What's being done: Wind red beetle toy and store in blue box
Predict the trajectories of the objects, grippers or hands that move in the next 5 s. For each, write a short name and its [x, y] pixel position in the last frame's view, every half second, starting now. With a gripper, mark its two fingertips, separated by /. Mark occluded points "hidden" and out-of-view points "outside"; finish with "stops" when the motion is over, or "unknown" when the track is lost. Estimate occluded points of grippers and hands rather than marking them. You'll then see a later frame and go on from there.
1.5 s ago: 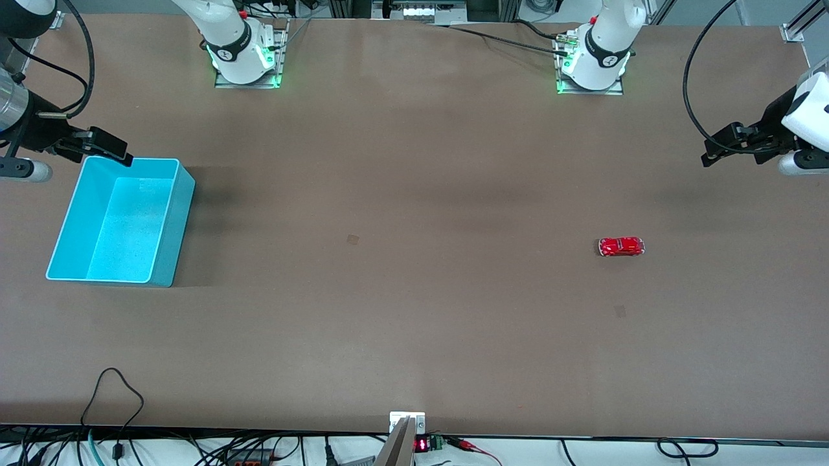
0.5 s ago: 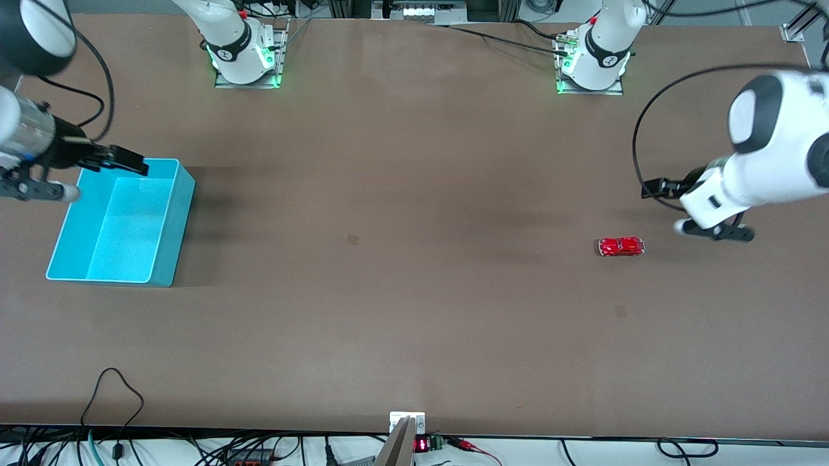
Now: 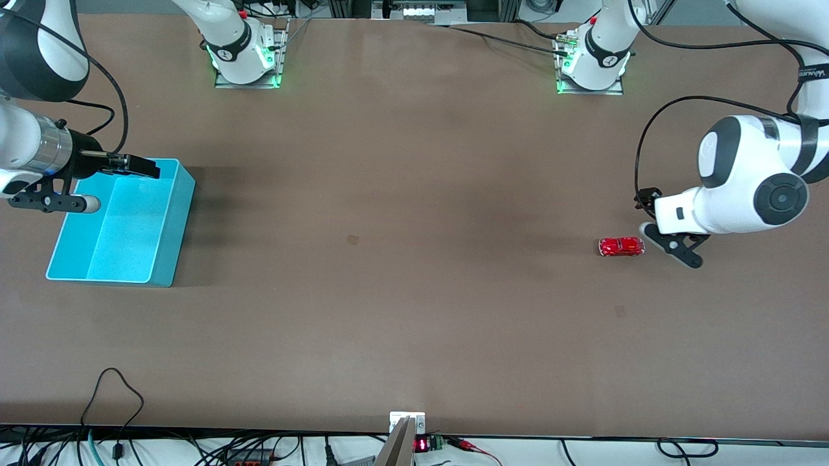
robot's left gripper: [639, 205]/[670, 228] [635, 216]/[652, 249] [627, 223]/[638, 256] [623, 225]/[631, 257] [622, 226]/[629, 257] [623, 231]/[628, 253] [624, 235]/[627, 250] [625, 235]/[627, 250] [625, 235]/[627, 250] [625, 235]/[627, 250] [632, 235]/[636, 250]
robot's right gripper: [115, 170]/[157, 174] [129, 174]/[169, 177] [155, 185]/[193, 181] [186, 217]/[211, 189] [206, 224]/[226, 193] stops

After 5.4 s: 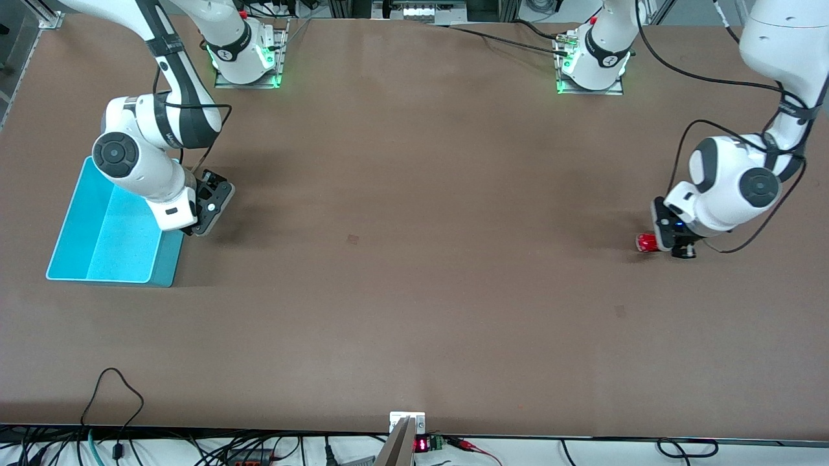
red beetle toy car: [658, 242] [670, 241] [608, 242] [462, 245] [309, 247] [230, 247] [207, 247] [208, 247] [206, 248] [202, 250] [198, 252]
robot's left gripper: [661, 234]/[665, 249] [677, 232]/[680, 249] [675, 223]/[671, 260] [631, 217]/[633, 257] [625, 235]/[657, 265] [653, 253]/[696, 269] [687, 255]/[734, 258] [707, 225]/[757, 225] [701, 197]/[749, 196] [703, 189]/[752, 188] [710, 189]/[759, 187]
robot's right gripper: [203, 227]/[222, 196] [201, 227]/[221, 196] [200, 227]/[219, 196] [200, 227]/[219, 197] [197, 227]/[217, 197] [192, 227]/[212, 197] [183, 234]/[202, 203] [190, 256]/[203, 224] [199, 261]/[207, 232] [201, 262]/[205, 249] [190, 258]/[198, 245]

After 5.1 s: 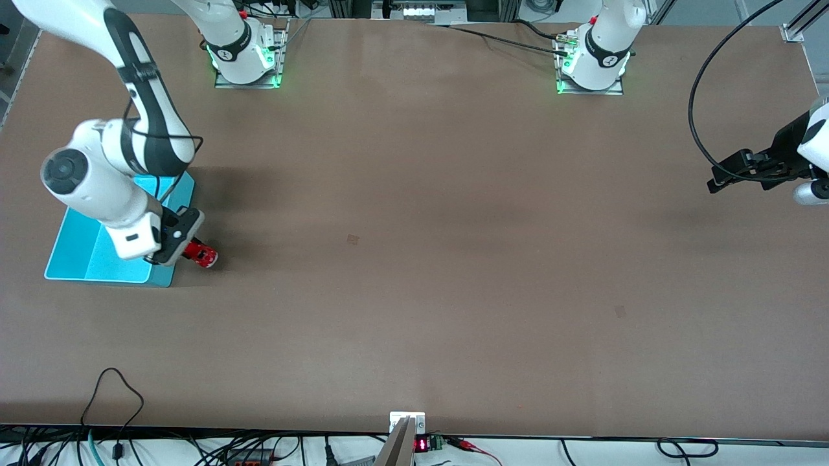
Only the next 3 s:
red beetle toy car: [197, 252] [142, 229] [136, 215] [144, 213] stops
robot's right gripper: [186, 256]/[195, 243] [129, 232]/[145, 225] [122, 214]/[137, 213] [132, 213]/[146, 215] [129, 207]/[142, 209] [99, 213]/[132, 215] [34, 206]/[79, 206]

